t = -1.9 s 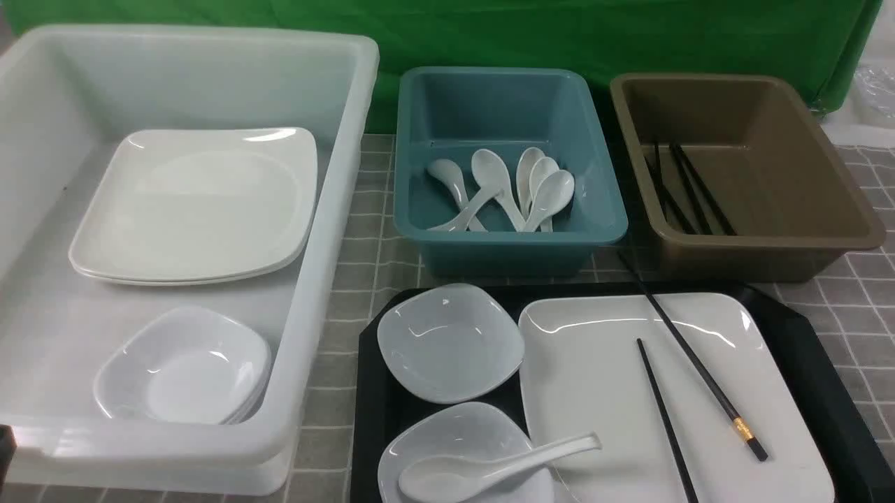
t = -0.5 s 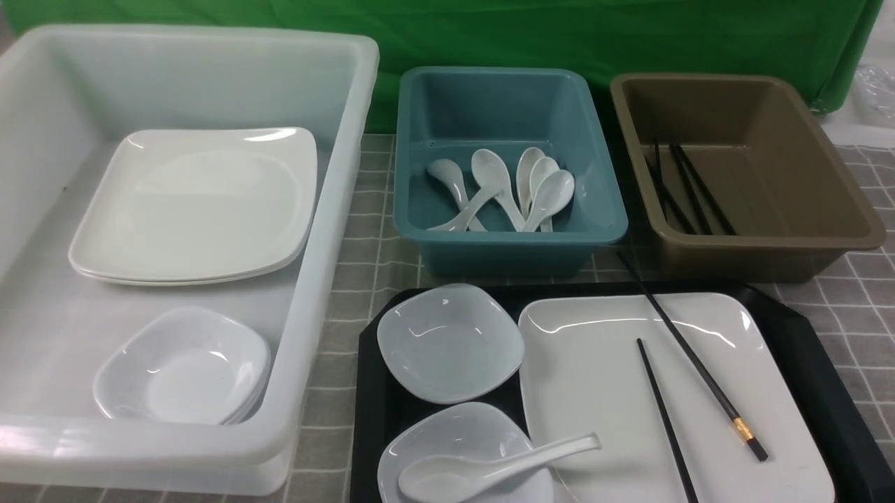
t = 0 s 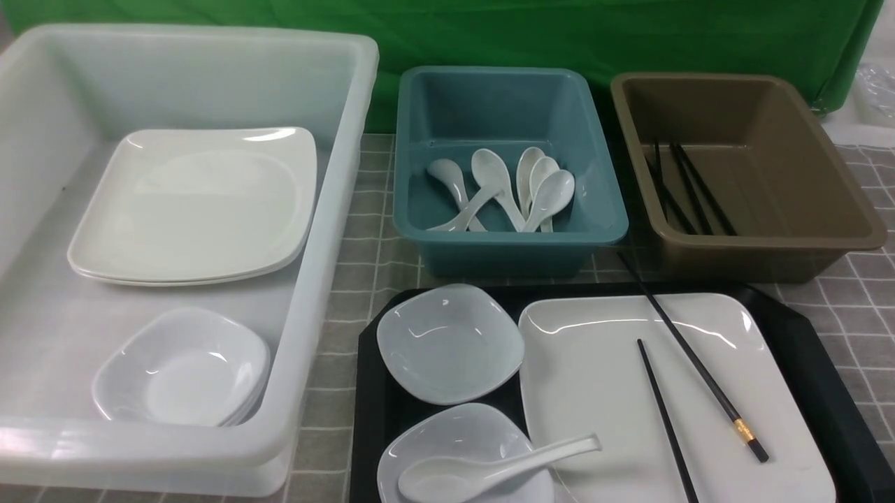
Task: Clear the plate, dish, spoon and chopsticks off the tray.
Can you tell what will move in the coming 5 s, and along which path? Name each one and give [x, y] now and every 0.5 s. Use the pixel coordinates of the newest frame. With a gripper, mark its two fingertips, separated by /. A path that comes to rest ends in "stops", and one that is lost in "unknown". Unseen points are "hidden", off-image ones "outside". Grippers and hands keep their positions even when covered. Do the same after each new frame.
black chopstick: [671, 435] [671, 435] [671, 435] [671, 440] [682, 351] [693, 261] [702, 190] stops
black chopstick with gold band: [692, 358] [692, 358] [692, 358] [692, 358] [692, 358] [692, 358] [692, 358] [695, 360] [709, 355] [717, 290] [724, 226]
robot's left gripper: outside outside [96, 384]/[99, 384] [132, 368]/[135, 368] [144, 355]/[146, 356] [147, 328]/[150, 328] [426, 236]/[426, 236] [555, 253]/[555, 253] [535, 284]/[535, 284] [538, 280]/[538, 280] [529, 329]/[529, 329]
robot's right gripper: outside [856, 336]/[872, 334] [683, 445]/[731, 428] [684, 476]/[691, 472] [732, 156]/[740, 155] [699, 101]/[724, 98] [761, 199]/[776, 197] [656, 359]/[698, 343] [704, 329]/[711, 326] [762, 58]/[770, 58] [703, 138]/[751, 135]

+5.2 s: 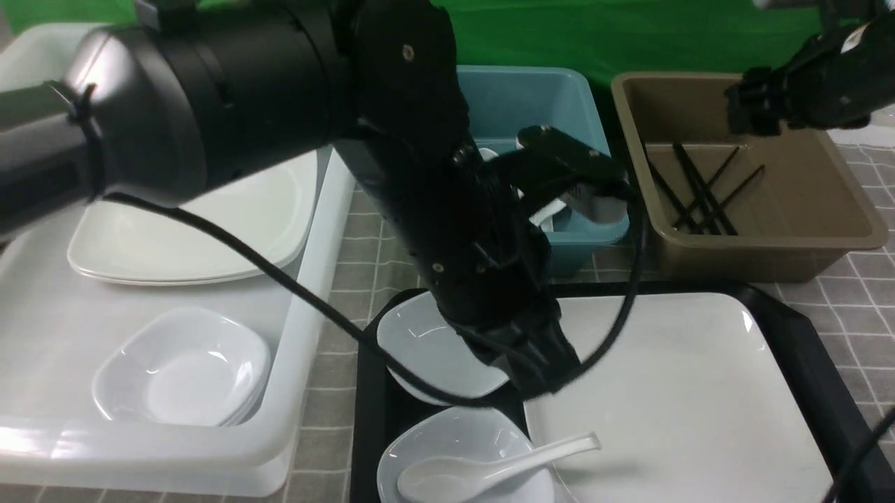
white soup spoon: [489, 469] [487, 463] [485, 456] [486, 431] [494, 328] [503, 226] [503, 203] stops
robot's left gripper: [537, 370]/[537, 370] [581, 399]/[604, 435] [559, 409]/[588, 465] [588, 378]/[594, 390] outside [528, 46]/[563, 67] [431, 165]/[440, 170] [383, 384]/[394, 393] [422, 383]/[463, 431] [417, 425]/[457, 471] [413, 465]/[427, 479]
robot's right gripper: [735, 122]/[788, 118] [843, 237]/[845, 236] outside [893, 268]/outside [875, 211]/[879, 210] [815, 150]/[819, 147] [799, 188]/[803, 184] [798, 191]/[802, 187] [782, 204]/[786, 201] stops

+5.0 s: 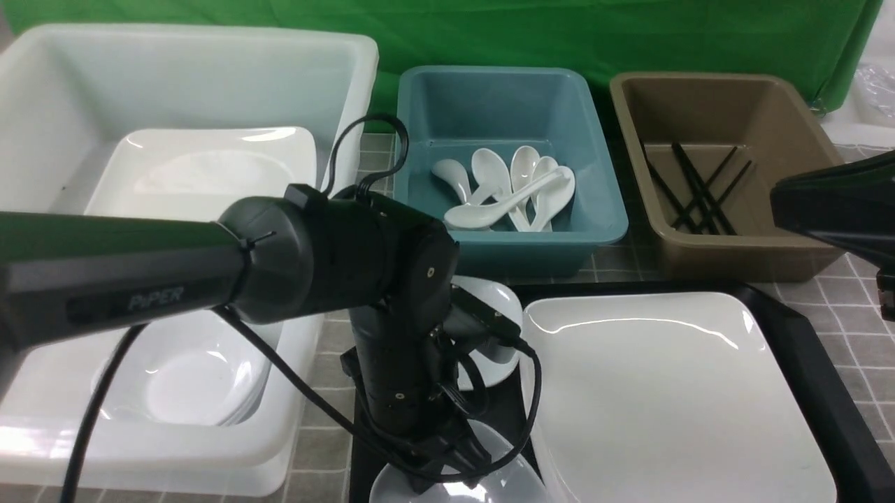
small white dish: [459, 478] [510, 366] [140, 231] [159, 340] [163, 362] [180, 366] stops
small white dish: [453, 333] [453, 333] [453, 333] [453, 333] [453, 333] [453, 333] [453, 333] [449, 324] [440, 246] [393, 185] [286, 270]
robot's left gripper: [413, 465]/[427, 479] [458, 313]/[461, 315] [67, 212]/[72, 212] [93, 313]/[105, 311] outside/[47, 257] [434, 276]/[434, 276] [480, 357]/[511, 397] [479, 367]/[495, 393] [479, 333]/[482, 336] [348, 20]/[352, 22] [184, 257]/[188, 259]
robot's right gripper: [781, 203]/[785, 199] [768, 194]/[773, 189] [511, 350]/[513, 347] [427, 348]/[429, 344] [588, 255]/[591, 252] [818, 274]/[822, 271] [822, 379]/[826, 376] [755, 366]/[758, 362] [718, 351]/[720, 348] [688, 282]/[690, 279] [465, 302]/[468, 298]

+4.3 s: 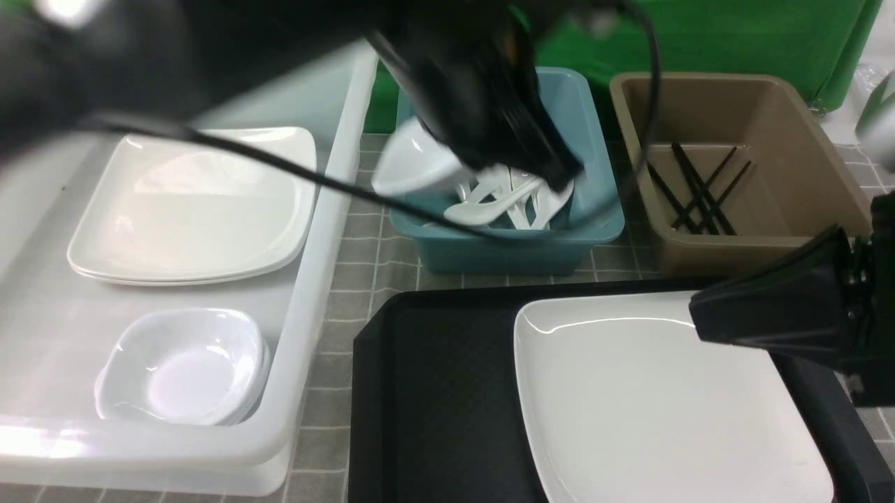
small white dish: [436, 151] [329, 236] [222, 321] [177, 357] stops
large white square plate: [666, 404] [666, 404] [666, 404] [666, 404] [666, 404] [666, 404] [666, 404] [671, 405] [679, 342] [652, 283] [488, 239]
robot's left gripper: [493, 148]/[496, 151] [159, 107]/[164, 109] [207, 337]/[213, 340] [175, 259]/[248, 281] [468, 335]/[470, 336] [539, 313]/[570, 322] [501, 310]/[557, 317] [535, 330]/[559, 332] [573, 264]/[576, 264] [527, 86]/[531, 85] outside
robot's right gripper: [701, 320]/[704, 317] [585, 282]/[587, 279] [381, 230]/[385, 226] [526, 190]/[529, 186] outside outside outside outside outside outside outside

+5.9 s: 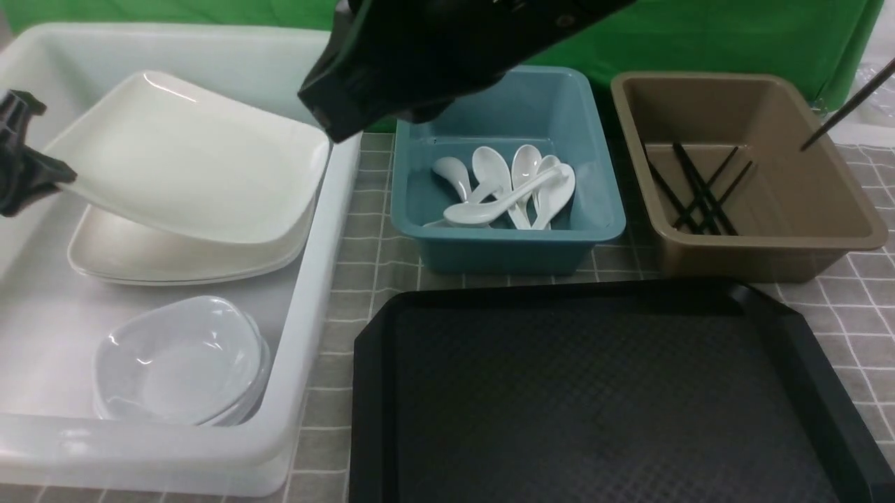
large white square plate: [192, 161] [195, 179] [193, 197] stops
robot's left gripper: [62, 168]/[64, 166] [38, 206]/[71, 177] [36, 102]/[61, 90] [309, 190]/[309, 190] [208, 304]/[208, 304] [143, 327]/[143, 327] [128, 326]/[128, 327] outside [1, 443]/[2, 443] stops
robot's right gripper: [320, 100]/[324, 97] [324, 56]/[329, 53] [385, 53]/[390, 50] outside outside outside outside outside outside stops

